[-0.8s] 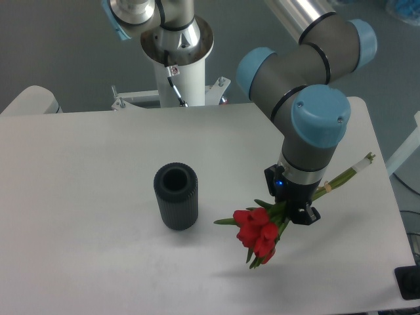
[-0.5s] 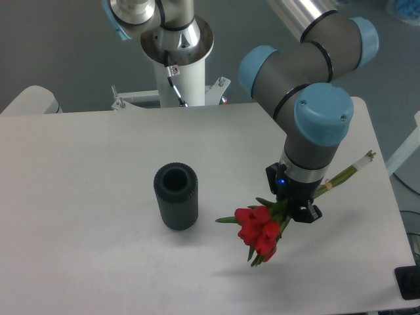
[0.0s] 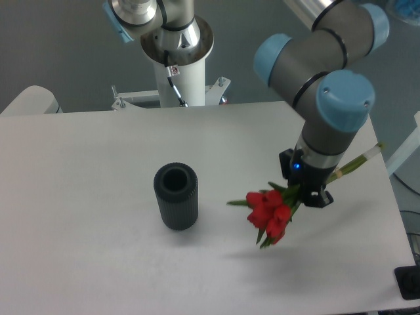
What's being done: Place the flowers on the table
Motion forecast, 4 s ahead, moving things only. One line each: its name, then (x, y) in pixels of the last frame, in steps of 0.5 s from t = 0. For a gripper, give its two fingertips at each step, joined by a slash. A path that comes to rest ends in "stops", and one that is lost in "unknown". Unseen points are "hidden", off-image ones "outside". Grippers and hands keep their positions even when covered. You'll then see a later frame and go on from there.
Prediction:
red tulip bouquet: (297, 197) (295, 164) (274, 154) (248, 146) (232, 144) (231, 151) (230, 154) stops
gripper: (295, 200)/(295, 200) (291, 164)/(291, 164) (268, 155)/(268, 155) (233, 145)/(233, 144) (228, 154)/(225, 126) (241, 158)/(237, 128) (271, 175)/(264, 143) (307, 191)/(289, 158) (318, 195)/(293, 162)

